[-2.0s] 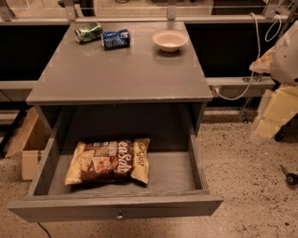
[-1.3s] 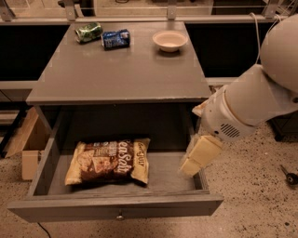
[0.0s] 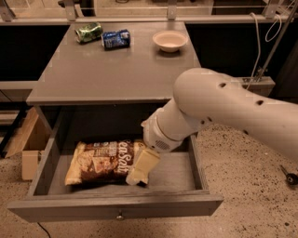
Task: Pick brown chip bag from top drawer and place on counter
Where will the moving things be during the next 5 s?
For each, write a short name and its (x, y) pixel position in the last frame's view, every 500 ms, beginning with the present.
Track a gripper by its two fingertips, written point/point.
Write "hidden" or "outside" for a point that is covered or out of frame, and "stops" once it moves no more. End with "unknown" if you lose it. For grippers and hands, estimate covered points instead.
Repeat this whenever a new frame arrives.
brown chip bag: (109, 162) (109, 162) (109, 162) (109, 162) (109, 162) (109, 162) (109, 163) (117, 156) (127, 149) (138, 143) (145, 132)
robot gripper: (131, 182)/(142, 125) (112, 175)/(125, 125) (104, 175)/(118, 126) (102, 177)/(116, 129) (101, 181)/(114, 135) (101, 181)/(113, 143) (101, 177)/(110, 151) (109, 165)/(114, 151) (120, 158)/(125, 144) (131, 152)/(135, 138) (138, 142)/(143, 127)

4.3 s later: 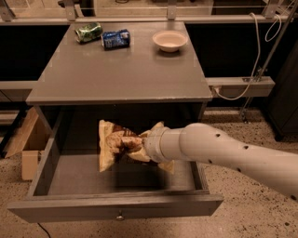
brown chip bag: (135, 146) (143, 136) (150, 126) (159, 114) (171, 101) (171, 82) (171, 66) (163, 60) (141, 57) (129, 55) (121, 56)
robot gripper: (129, 155)/(133, 141) (136, 145)/(141, 131) (143, 135)/(149, 120) (152, 124)/(158, 109) (163, 112)/(169, 96) (161, 91)/(168, 76) (162, 73)/(169, 58) (154, 65)/(160, 52) (132, 61)/(138, 48) (120, 59)/(126, 47) (112, 59)/(118, 47)

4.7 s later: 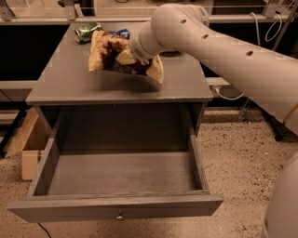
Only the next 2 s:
brown chip bag: (126, 55) (118, 56) (115, 58) (115, 60) (114, 63)
robot gripper: (117, 59)/(122, 47) (109, 60)/(115, 47) (110, 61)/(118, 43) (115, 62)/(127, 38) (120, 63)/(136, 32)

